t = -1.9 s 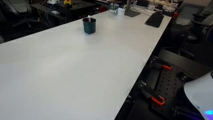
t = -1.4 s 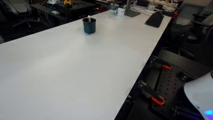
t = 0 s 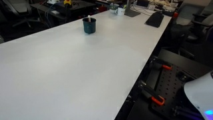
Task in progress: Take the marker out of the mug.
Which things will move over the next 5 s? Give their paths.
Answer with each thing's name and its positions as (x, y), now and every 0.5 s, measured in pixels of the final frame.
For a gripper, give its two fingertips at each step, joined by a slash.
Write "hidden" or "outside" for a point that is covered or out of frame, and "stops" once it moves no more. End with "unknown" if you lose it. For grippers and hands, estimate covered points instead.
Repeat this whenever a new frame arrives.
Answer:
gripper: outside outside outside (89, 6)/(77, 8) (94, 15)/(84, 17) (99, 17)/(89, 20) (96, 16)/(87, 18) (91, 10)/(81, 12) (97, 12)/(87, 15) (98, 17)/(90, 20) (98, 17)/(89, 21)

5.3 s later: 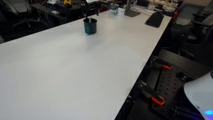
white marker with orange cap: (91, 25) (91, 25) (91, 25) (91, 25) (91, 25) (91, 25) (91, 24) (92, 24) (93, 21) (91, 14) (89, 14)
gripper: (97, 15)/(87, 18) (95, 15)/(85, 18) (94, 17)/(85, 19) (93, 15)/(85, 17) (94, 18)/(87, 19) (94, 18)/(87, 19) (92, 18)/(89, 18) (92, 18)/(89, 18) (93, 15)/(91, 16) (92, 8)/(89, 9) (84, 1)/(81, 2)

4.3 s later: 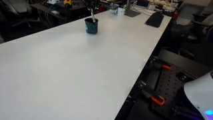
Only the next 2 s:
white marker with orange cap: (93, 17) (89, 11) (89, 19) (89, 29) (89, 36)
gripper: (93, 11)/(90, 12) (88, 4)/(85, 4) (82, 5)/(79, 6) (84, 23)/(82, 24) (85, 35)/(83, 37)

